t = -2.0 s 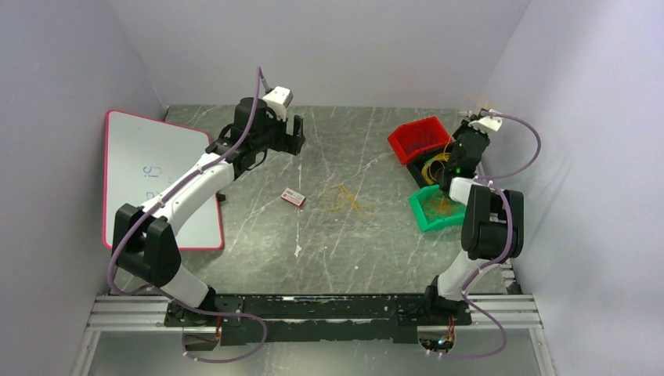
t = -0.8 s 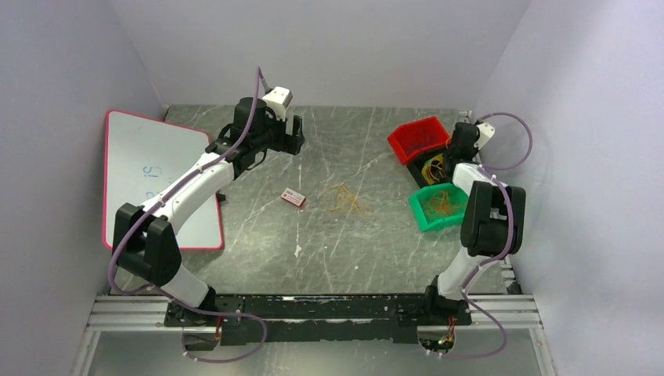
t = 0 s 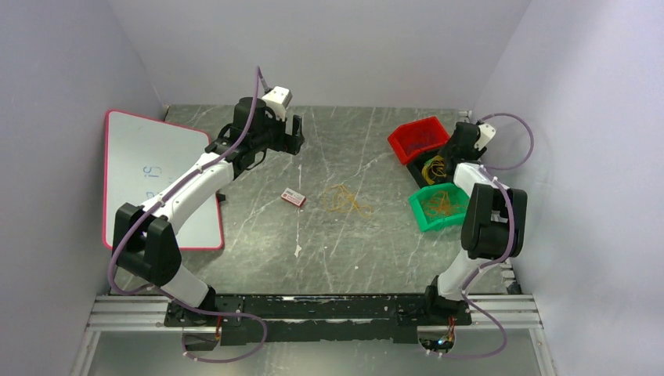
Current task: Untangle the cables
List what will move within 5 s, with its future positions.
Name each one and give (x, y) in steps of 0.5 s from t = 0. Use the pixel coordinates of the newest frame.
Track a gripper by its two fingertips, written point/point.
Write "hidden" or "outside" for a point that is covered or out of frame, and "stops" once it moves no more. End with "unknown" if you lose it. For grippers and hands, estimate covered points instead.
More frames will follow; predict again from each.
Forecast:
robot's left gripper: (278, 130)/(304, 139) (278, 130)/(304, 139) (277, 131)/(303, 139) (277, 131)/(303, 139) (277, 131)/(303, 139) (277, 130)/(302, 139) (277, 130)/(302, 139) (278, 131)/(304, 140) (279, 147)/(304, 154) (277, 155)/(302, 160) (277, 155)/(302, 160)
robot's right gripper: (449, 151)/(462, 160) (455, 142)/(470, 153) (461, 132)/(473, 140) (458, 156)/(465, 160) (444, 163)/(448, 166) (437, 158)/(440, 160) (450, 141)/(462, 149) (423, 134)/(438, 140) (352, 187)/(364, 185) (352, 206)/(359, 203) (355, 204)/(355, 204)

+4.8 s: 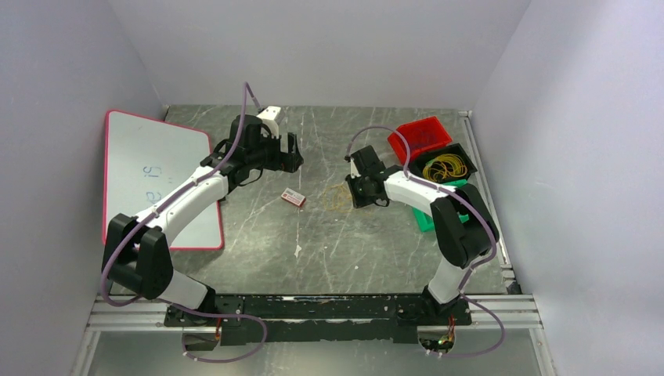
thin yellow cable: (347, 200) (348, 176) (349, 151) (344, 136) (326, 140) (321, 149) (319, 145) (312, 140) (307, 146) (298, 143) (296, 144)
robot's left gripper: (277, 155)/(302, 160) (274, 148)/(300, 154) (270, 135)/(297, 145) (287, 133)/(308, 149) (297, 130)/(315, 150) (302, 131)/(306, 134) (294, 122)/(295, 122) (291, 110)/(292, 110) (289, 104)/(289, 105) stops
robot's right gripper: (354, 205)/(357, 204) (352, 180)/(352, 180) (353, 131)/(353, 131) (354, 113)/(354, 113) (333, 123)/(333, 123) (327, 131)/(327, 131) (336, 132)/(340, 132) (328, 129)/(334, 129) (322, 132)/(327, 132) (347, 148)/(363, 147) (321, 168)/(334, 162)

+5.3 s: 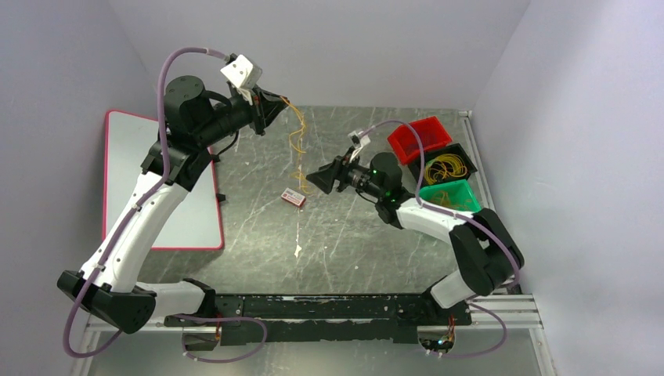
thin yellow cable: (298, 149) (292, 145) (295, 145) (295, 146) (297, 148) (297, 147) (297, 144) (297, 141) stops
robot's left gripper: (288, 100)/(288, 100) (288, 100)/(288, 100) (288, 100)/(288, 100) (288, 100)/(288, 100) (288, 100)/(288, 100) (287, 100)/(288, 100) (287, 100)/(288, 101) (288, 100)/(288, 101) (276, 94)/(277, 94) (258, 96)/(259, 96) (242, 94)/(243, 94)
robot's right gripper: (307, 176)/(318, 169) (294, 177)/(304, 169) (296, 175)/(303, 170) (296, 180)/(305, 173) (304, 176)/(316, 168) (305, 178)/(316, 171) (301, 176)/(310, 171) (297, 174)/(301, 172) (322, 177)/(322, 177) (342, 173)/(342, 173) (347, 169)/(347, 169)

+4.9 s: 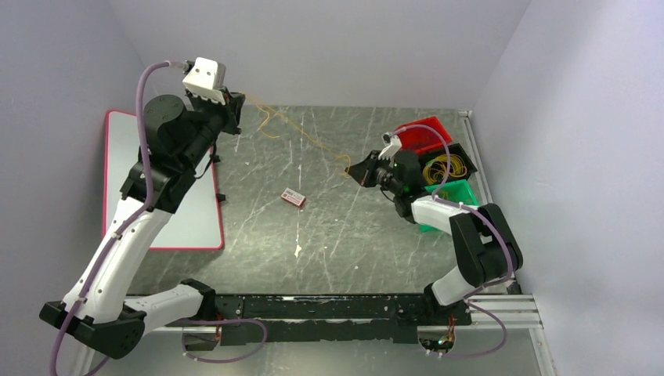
thin yellow cable: (296, 134) (312, 149) (322, 158) (318, 165) (312, 175) (316, 187) (312, 207) (304, 229) stops
robot's left gripper: (242, 94)/(243, 94) (285, 113)/(286, 114) (303, 131)/(303, 132) (306, 135)/(307, 136) (306, 139)/(306, 139) (320, 158)/(320, 158) (306, 191)/(307, 191) (289, 217)/(290, 217) (287, 221)/(288, 221) stops
robot's right gripper: (347, 169)/(347, 169) (342, 155)/(342, 155) (338, 149)/(338, 149) (336, 145)/(336, 142) (336, 143)/(338, 137) (353, 149)/(365, 145) (353, 158)/(370, 152) (319, 193)/(333, 185) (305, 213)/(315, 202) (295, 217)/(301, 207) (296, 221)/(303, 210)

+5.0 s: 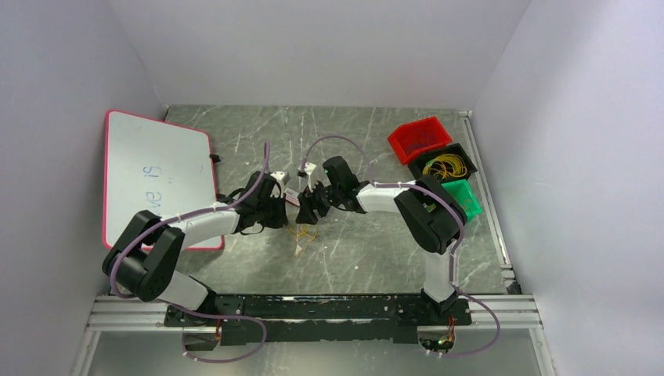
thin yellow cable: (303, 233) (303, 232) (301, 230) (308, 220) (361, 181) (424, 158) (431, 164) (434, 170) stops
robot's left gripper: (287, 222)/(288, 222) (287, 223)/(287, 223) (287, 223)/(287, 223) (282, 201)/(294, 203) (285, 157)/(300, 161) (289, 136)/(303, 141) (285, 139)/(299, 144) stops
robot's right gripper: (296, 221)/(303, 210) (292, 218)/(297, 208) (293, 217)/(294, 215) (304, 204)/(304, 204) (389, 148)/(389, 148) (449, 145)/(449, 145) (466, 154)/(466, 154) (459, 155)/(459, 155) (451, 166)/(451, 166) (448, 160)/(459, 162) (454, 145)/(468, 148)

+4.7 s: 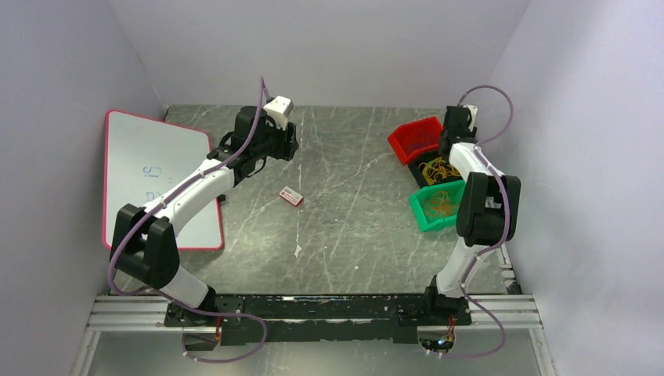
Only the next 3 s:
robot's left gripper: (283, 139)/(298, 145) (282, 139)/(298, 145) (273, 136)/(297, 143) (253, 128)/(282, 133) (231, 154)/(260, 155) (222, 162)/(252, 160) (214, 168)/(244, 164)
robot's right gripper: (452, 151)/(464, 154) (452, 136)/(467, 140) (418, 115)/(444, 120) (385, 144)/(412, 143) (360, 167)/(386, 162) (370, 169)/(398, 165) (370, 169)/(398, 164)

